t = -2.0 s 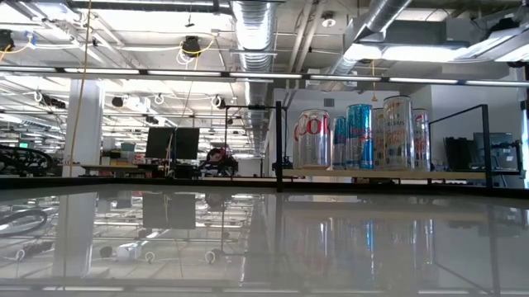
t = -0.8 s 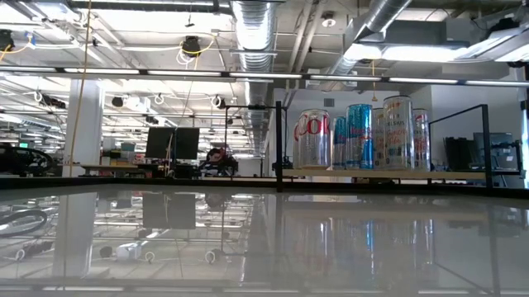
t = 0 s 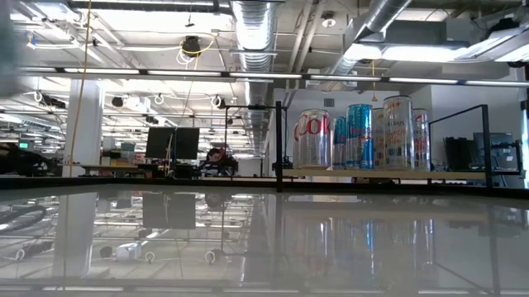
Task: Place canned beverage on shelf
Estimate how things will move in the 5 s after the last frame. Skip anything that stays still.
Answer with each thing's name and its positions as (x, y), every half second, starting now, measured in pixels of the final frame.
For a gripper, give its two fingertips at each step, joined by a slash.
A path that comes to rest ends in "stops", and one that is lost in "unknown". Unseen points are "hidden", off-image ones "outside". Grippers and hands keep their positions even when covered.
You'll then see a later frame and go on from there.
white Celsius Peach Vibe can: (2, 43) (233, 57) (277, 118) (272, 135) (277, 137) stops
robot's left gripper: outside (240, 26)/(220, 2) (287, 87)/(274, 71) (284, 101)/(267, 79) (250, 83)/(232, 55) (190, 81)/(173, 57) (166, 68)/(148, 39) (158, 89)/(144, 71) (158, 89)/(144, 73) (158, 92)/(144, 76) (157, 98)/(142, 84)
robot's right gripper: outside outside outside outside outside outside/(366, 12) (291, 18)/(296, 41) (269, 60)/(284, 77) (264, 66)/(278, 85) (265, 77)/(279, 94) (270, 85)/(282, 99)

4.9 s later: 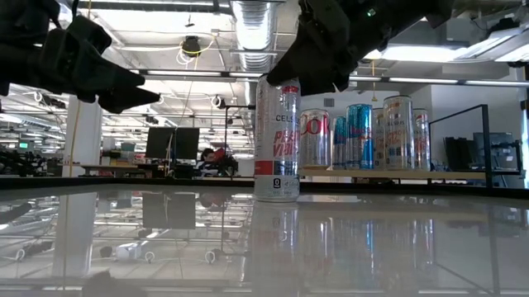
white Celsius Peach Vibe can: (277, 137) (288, 129) (381, 87) (436, 100) (449, 103) (454, 107) (451, 114) (444, 121) (439, 130) (439, 134) (440, 134)
robot's left gripper: (157, 96)/(143, 81) (156, 103)/(141, 88) (150, 122)/(134, 112) (148, 126)/(132, 116) (140, 142)/(123, 135) (143, 136)/(127, 127) (149, 125)/(135, 119) (152, 119)/(138, 115) (151, 120)/(137, 114) stops
robot's right gripper: (268, 82)/(281, 97) (278, 79)/(289, 91) (370, 47)/(379, 57) (419, 65)/(431, 70) (435, 70)/(451, 70) (435, 76)/(453, 76) (432, 84)/(452, 82) (424, 101)/(443, 100) (423, 104)/(442, 104) stops

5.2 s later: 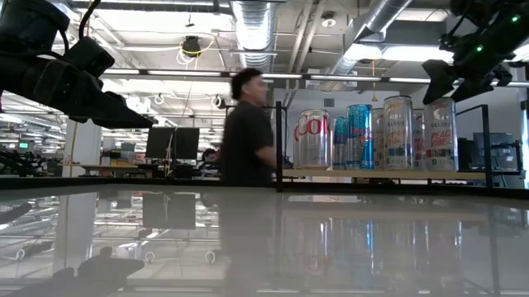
robot's left gripper: (150, 123)/(135, 117) (150, 123)/(135, 117) (151, 120)/(138, 110) (157, 101)/(150, 90) (160, 84)/(155, 73) (159, 75)/(159, 59) (149, 72)/(149, 50) (145, 72)/(140, 49) (146, 76)/(138, 55) (139, 67)/(139, 66) (135, 68)/(134, 68)
robot's right gripper: (423, 103)/(447, 103) (421, 94)/(445, 93) (397, 45)/(412, 60) (406, 35)/(403, 53) (397, 78)/(396, 84) (405, 96)/(404, 97) (422, 101)/(422, 101) (423, 86)/(421, 87) stops

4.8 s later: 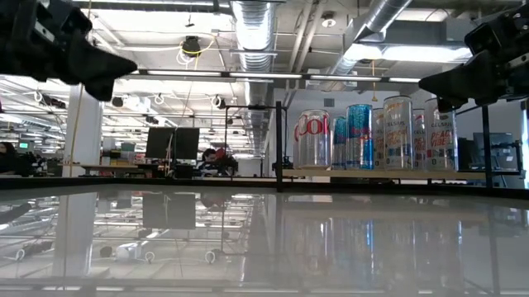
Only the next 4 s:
robot's left gripper: (133, 63)/(133, 62) (136, 73)/(135, 73) (133, 84)/(133, 83) stops

